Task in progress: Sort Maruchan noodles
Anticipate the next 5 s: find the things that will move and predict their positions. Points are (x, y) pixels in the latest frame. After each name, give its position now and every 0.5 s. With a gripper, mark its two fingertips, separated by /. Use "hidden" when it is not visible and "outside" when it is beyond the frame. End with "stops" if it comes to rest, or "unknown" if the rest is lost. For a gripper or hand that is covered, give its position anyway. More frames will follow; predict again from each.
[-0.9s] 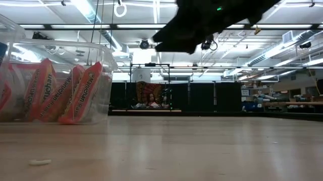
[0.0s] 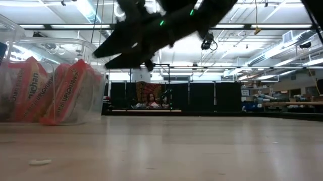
robot's left gripper: (75, 2)/outside outside outside (124, 14)/(124, 13) (97, 28)/(97, 27) (84, 34)/(83, 33) (85, 47)/(84, 46) stops
robot's right gripper: (94, 55)/(104, 66) outside/(161, 1) outside (223, 18)/(221, 22) (242, 29)/(240, 32) (254, 41)/(251, 43) (253, 46)/(250, 48) stops

